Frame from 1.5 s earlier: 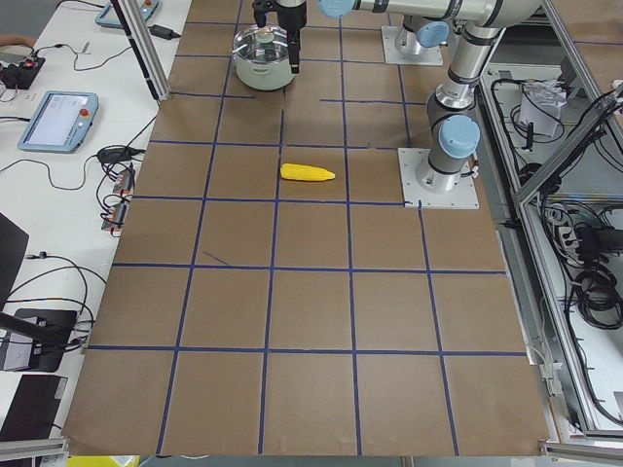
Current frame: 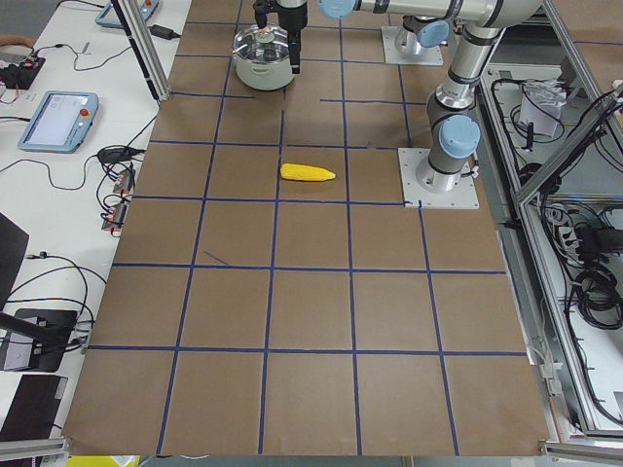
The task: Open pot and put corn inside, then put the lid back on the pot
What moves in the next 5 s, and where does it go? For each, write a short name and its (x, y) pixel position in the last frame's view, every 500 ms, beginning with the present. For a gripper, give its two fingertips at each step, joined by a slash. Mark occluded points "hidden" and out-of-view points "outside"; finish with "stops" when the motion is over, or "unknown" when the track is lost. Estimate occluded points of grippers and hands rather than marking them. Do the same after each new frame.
yellow corn cob: (307, 173) (307, 173) (307, 173) (307, 173) (307, 173) (307, 173) (307, 173) (307, 173) (306, 169) (306, 161) (298, 133)
glass pot lid: (264, 43) (264, 43) (264, 43) (264, 43) (264, 42) (265, 37) (282, 24) (299, 11) (310, 6) (315, 8) (317, 9)
robot's left gripper: (296, 74)/(296, 55) (296, 74)/(296, 55) (297, 75)/(297, 55) (297, 75)/(297, 55) (296, 75)/(296, 55) (297, 88)/(299, 69) (295, 133)/(298, 112) (295, 172)/(299, 151) (297, 184)/(300, 165) (298, 174)/(299, 164) (292, 137)/(292, 131)
robot's right gripper: (261, 26)/(260, 13) (261, 35)/(260, 22) (263, 39)/(262, 26) (263, 39)/(262, 29) (263, 38)/(262, 30) (266, 30)/(266, 22) (285, 5)/outside outside outside outside outside

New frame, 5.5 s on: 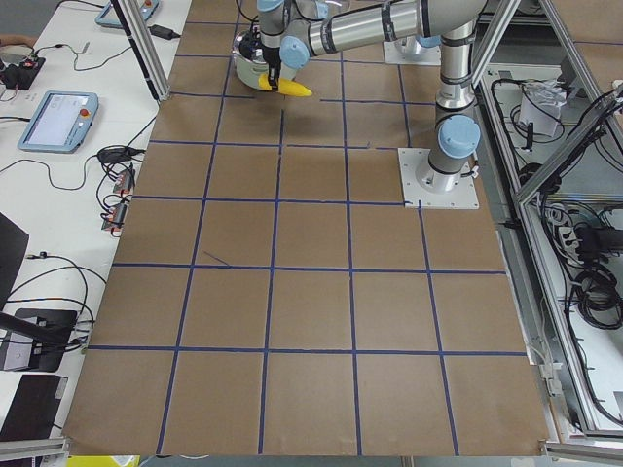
yellow corn cob: (284, 86) (273, 66) (262, 47) (259, 40) (262, 47) (265, 54) stops
robot's left gripper: (275, 88)/(276, 83) (258, 53)/(259, 48) (249, 41)/(250, 37) (250, 49)/(251, 45) (251, 54)/(255, 43) (243, 57)/(249, 43) (246, 63)/(252, 47) (270, 78)/(274, 60) (284, 87)/(286, 68) stops

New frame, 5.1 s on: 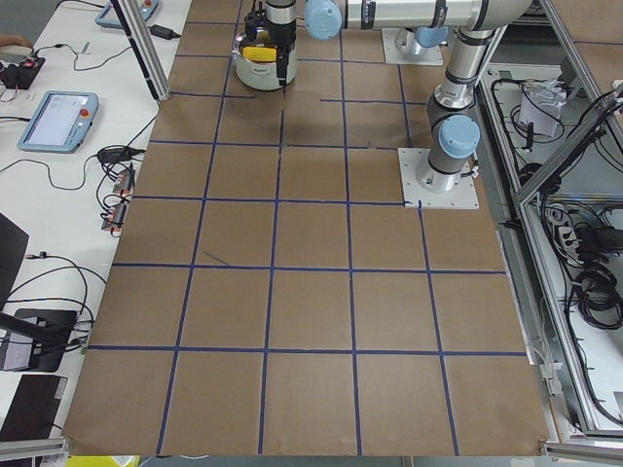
robot's right gripper: outside outside (268, 19)/(267, 11) (259, 35)/(257, 27) (260, 32)/(258, 25) (265, 28)/(262, 21) (265, 29)/(263, 21) (263, 30)/(262, 23) stops

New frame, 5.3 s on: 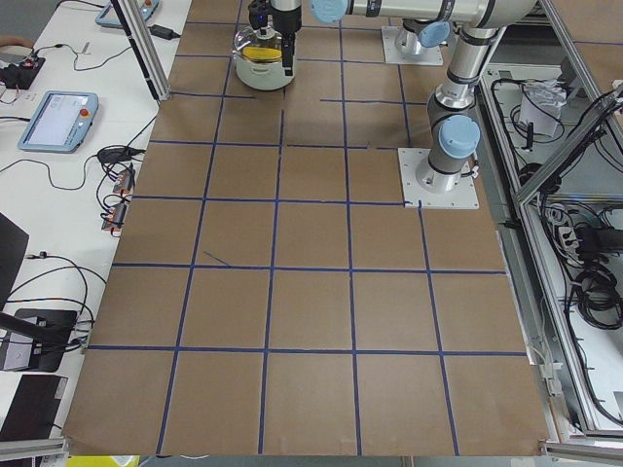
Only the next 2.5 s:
robot's right gripper: (264, 35)/(262, 28) (263, 35)/(261, 28) (262, 36)/(260, 28) (260, 30)/(256, 16) outside outside

